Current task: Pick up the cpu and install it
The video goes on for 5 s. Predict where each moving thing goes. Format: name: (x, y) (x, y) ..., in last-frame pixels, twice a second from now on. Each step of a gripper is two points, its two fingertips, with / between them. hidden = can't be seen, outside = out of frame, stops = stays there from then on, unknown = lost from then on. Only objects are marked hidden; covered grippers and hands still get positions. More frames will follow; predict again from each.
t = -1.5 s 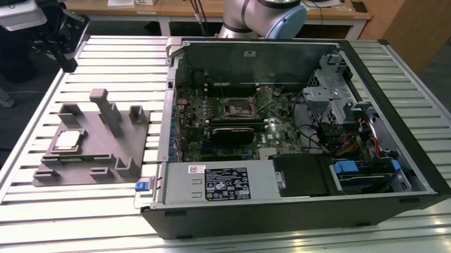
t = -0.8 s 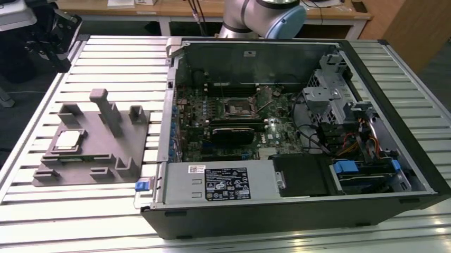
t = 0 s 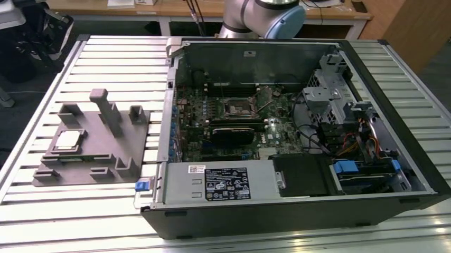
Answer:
gripper: (63, 74)/(62, 74) (59, 75)/(58, 75) (54, 75)/(53, 75) (49, 75)/(49, 75) (44, 76)/(44, 76) (40, 76)/(40, 76) (36, 76)/(36, 76) (32, 77)/(32, 77) (28, 77)/(28, 77) (24, 78)/(24, 78) (21, 78)/(21, 78)

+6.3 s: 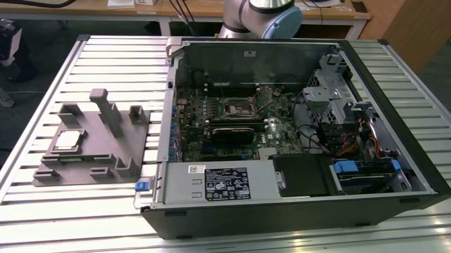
gripper: (19, 80)/(19, 80) (21, 82)/(21, 82) (24, 83)/(23, 83) (25, 84)/(25, 84) (26, 85)/(26, 85) (26, 86)/(26, 86) (27, 86)/(26, 86) stops

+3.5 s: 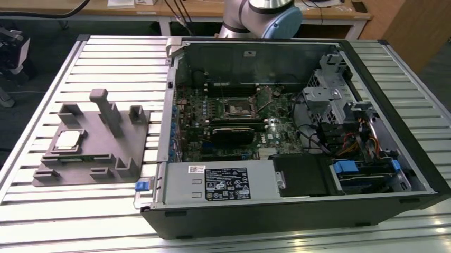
gripper: (27, 87)/(27, 87) (27, 87)/(27, 87) (28, 88)/(28, 88) (29, 89)/(28, 89) (30, 90)/(30, 90) (32, 93)/(32, 93) (35, 95)/(34, 95) (36, 97)/(36, 97) (41, 100)/(35, 100) (47, 102)/(33, 102) (53, 104)/(29, 104)

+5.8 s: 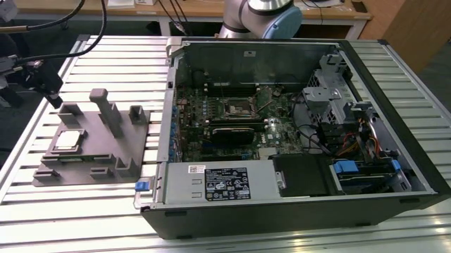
gripper: (61, 108)/(26, 108) (63, 111)/(28, 112) (64, 114)/(30, 114) (66, 116)/(31, 116) (67, 117)/(33, 118) (68, 119)/(34, 119) (69, 120)/(36, 121) (71, 122)/(37, 122) (72, 123)/(39, 124) (74, 128)/(42, 128) (76, 130)/(44, 131)

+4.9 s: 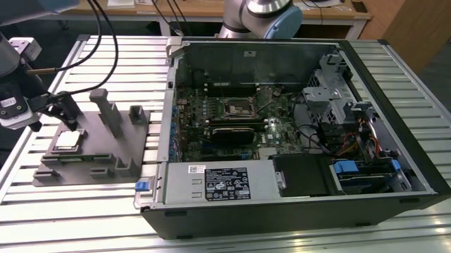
gripper: (76, 130)/(43, 130) (78, 132)/(46, 133) (79, 134)/(48, 134) (80, 135)/(49, 136) (81, 137)/(50, 137) (82, 138)/(51, 138) (83, 139)/(53, 139) (84, 140)/(55, 140) (84, 142)/(57, 142) stops

